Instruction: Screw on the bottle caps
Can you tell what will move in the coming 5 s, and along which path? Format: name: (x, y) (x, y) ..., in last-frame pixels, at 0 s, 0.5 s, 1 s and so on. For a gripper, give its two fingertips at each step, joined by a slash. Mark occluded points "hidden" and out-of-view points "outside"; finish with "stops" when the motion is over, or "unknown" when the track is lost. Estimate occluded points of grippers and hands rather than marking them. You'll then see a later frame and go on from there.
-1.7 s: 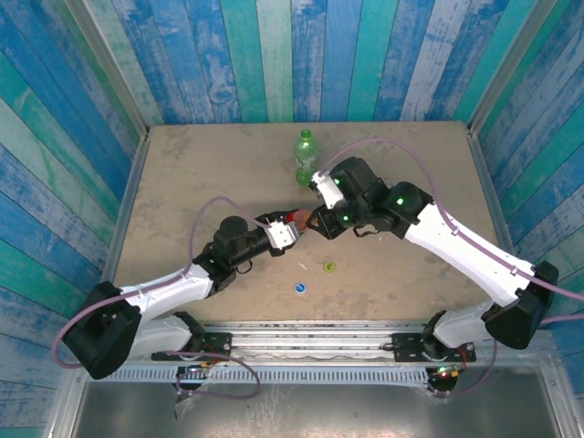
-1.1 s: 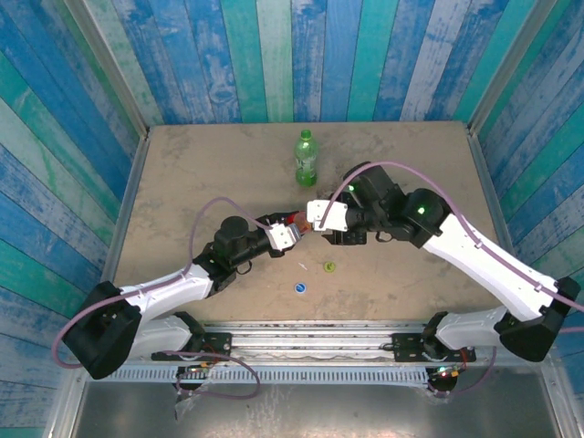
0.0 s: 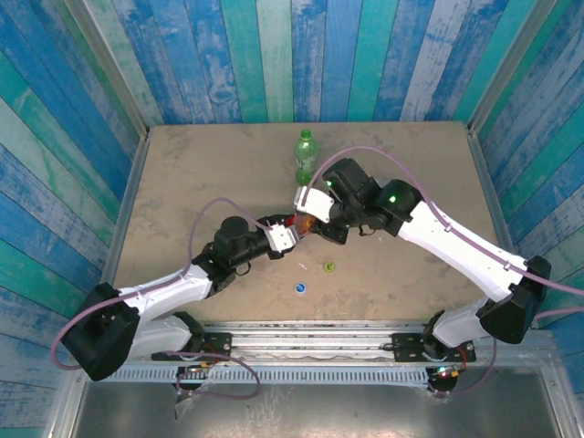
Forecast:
robot's right gripper: (310, 230)/(313, 220) (311, 241)/(319, 226) (313, 240)/(312, 222) (306, 236)/(304, 224) (303, 230)/(306, 220) (303, 229)/(311, 223) (311, 236)/(313, 213) (308, 236)/(305, 220) stops

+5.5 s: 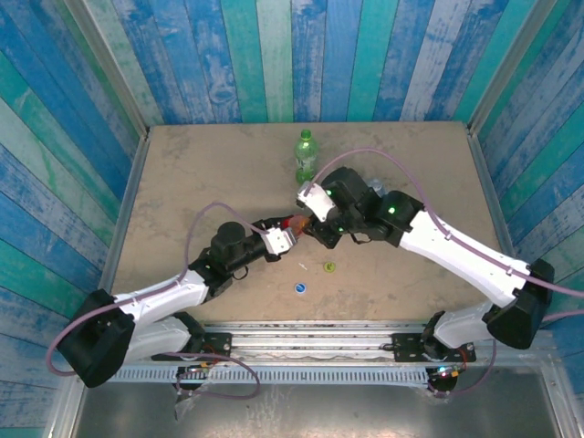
red-labelled bottle: (289, 226) (297, 227) (299, 230) (304, 219) (353, 157) (359, 162) stops
orange bottle cap: (307, 224) (302, 210) (304, 210) (312, 195) (365, 129) (365, 135) hidden hidden hidden (365, 136) (365, 136)
green plastic bottle: (306, 160) (306, 160) (306, 160) (306, 160) (306, 160) (306, 160) (306, 160) (306, 160) (306, 160) (304, 162) (305, 177)
robot's left gripper: (292, 217)/(300, 233) (296, 209)/(305, 224) (299, 211)/(308, 227) (295, 203)/(312, 234) (287, 192)/(308, 219) (287, 194)/(308, 220) (288, 195)/(308, 221) (281, 204)/(303, 228) (280, 204)/(303, 227) (280, 205)/(303, 228) (270, 203)/(294, 224)
robot's right gripper: (305, 229)/(312, 219) (308, 230)/(320, 208) (296, 218)/(302, 207) (304, 199)/(310, 190) (354, 132)/(364, 128) (358, 132)/(366, 130) (352, 134)/(371, 128) (334, 130)/(356, 118) (296, 138)/(315, 125) (294, 137)/(301, 132) (297, 151)/(303, 146)

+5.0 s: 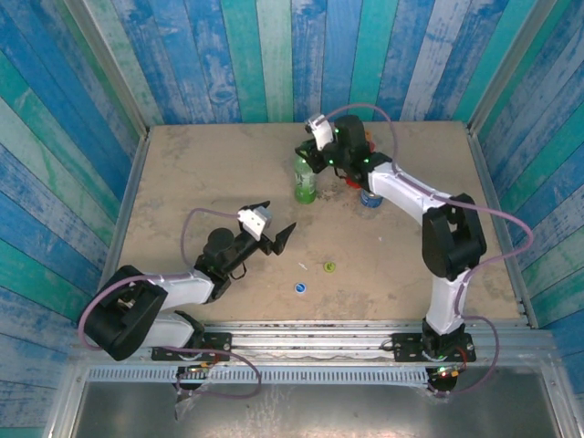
green plastic bottle: (305, 177) (298, 221) (297, 229) (297, 228) (297, 229) (297, 231) (294, 234) (290, 238) stops
lime-green bottle cap: (329, 266) (329, 266) (329, 266) (329, 266) (329, 266) (329, 266) (329, 266) hidden hidden hidden (314, 225)
robot's left gripper: (270, 203)/(294, 224) (271, 207)/(294, 229) (285, 210)/(304, 236) (294, 207)/(308, 228) (296, 209)/(307, 226) (296, 212)/(306, 229) (292, 215)/(303, 231) (286, 218)/(297, 234) stops
robot's right gripper: (297, 150)/(303, 146) (288, 206)/(291, 198) (287, 217)/(289, 209) (288, 214)/(290, 206) (286, 219)/(291, 204) (304, 213)/(325, 187) (326, 246)/(343, 232) (323, 268)/(335, 257) (323, 270)/(333, 263) (326, 269)/(333, 264) (317, 240)/(324, 234)

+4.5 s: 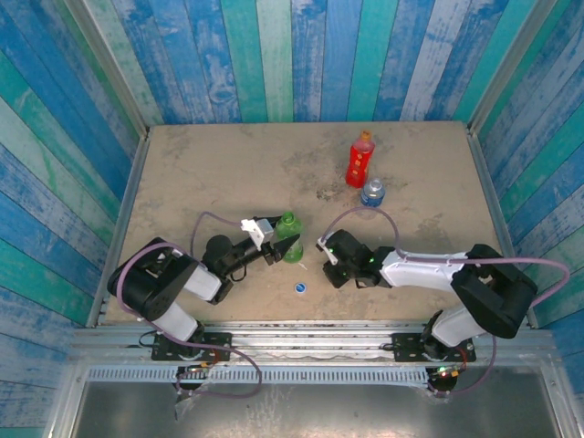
lime-green bottle cap: hidden (314, 225) (298, 219) (288, 215) stops
robot's right gripper: (326, 269)/(333, 264) (317, 240)/(324, 234) (294, 220)/(300, 212) (286, 220)/(292, 212) (285, 220)/(291, 212) (286, 220)/(293, 211) (285, 221)/(299, 204) (291, 209)/(301, 200) (290, 212)/(297, 206) (293, 214)/(295, 213) (296, 223)/(302, 218)

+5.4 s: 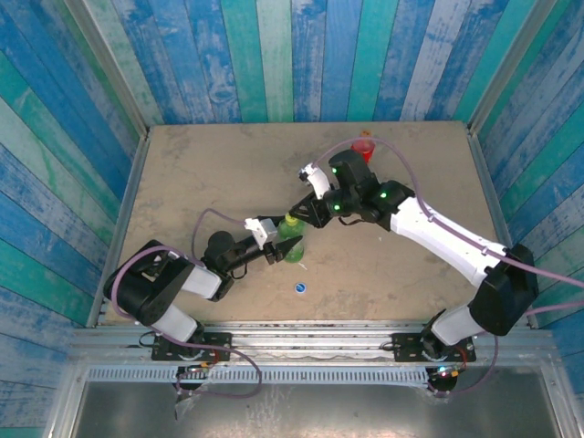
lime-green bottle cap: (291, 217) (291, 217) (291, 217) (292, 217) (305, 232) hidden hidden (303, 229) stops
robot's left gripper: (290, 218)/(301, 236) (290, 218)/(301, 236) (290, 218)/(301, 237) (290, 218)/(301, 237) (299, 227)/(308, 247) (300, 228)/(309, 250) (300, 229)/(308, 250) (294, 224)/(305, 244) (294, 227)/(304, 248) stops
robot's right gripper: (291, 214)/(294, 211) (294, 234)/(297, 229) (290, 212)/(294, 209) (296, 227)/(298, 224) (315, 245)/(320, 218) (310, 247)/(308, 231) (307, 241)/(306, 230) (299, 231)/(307, 226) (308, 245)/(316, 220) (309, 244)/(306, 228) (305, 241)/(304, 231)

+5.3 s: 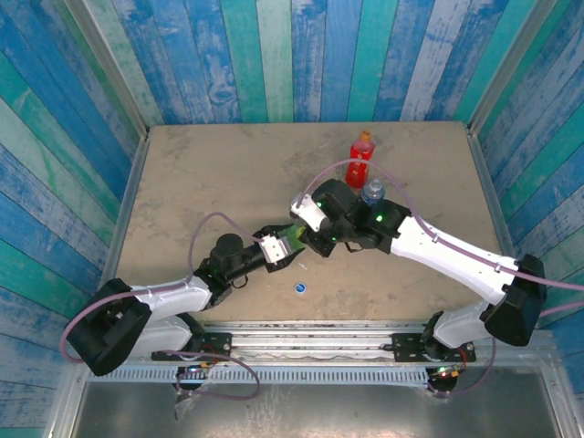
green plastic bottle: (289, 242) (293, 238) (300, 233) (305, 242) (303, 216) (299, 205) (298, 211) (297, 219) (295, 204) (299, 200) (305, 208)
lime-green bottle cap: (302, 233) (304, 229) (308, 224) (309, 234) (306, 201) (303, 189) (304, 201) (305, 214) (301, 192) (305, 187) (316, 200)
robot's left gripper: (293, 227)/(303, 248) (293, 226)/(303, 247) (305, 218)/(312, 242) (312, 228)/(313, 255) (303, 199)/(314, 222) (299, 180)/(315, 197) (306, 201)/(312, 225) (308, 212)/(311, 238) (294, 182)/(308, 200) (297, 177)/(312, 195) (316, 207)/(318, 231)
robot's right gripper: (301, 238)/(307, 230) (298, 240)/(314, 222) (310, 246)/(313, 217) (306, 245)/(305, 228) (299, 209)/(303, 198) (299, 185)/(309, 179) (305, 222)/(314, 201) (301, 227)/(303, 216) (295, 186)/(303, 179) (299, 181)/(311, 173) (308, 222)/(319, 198)

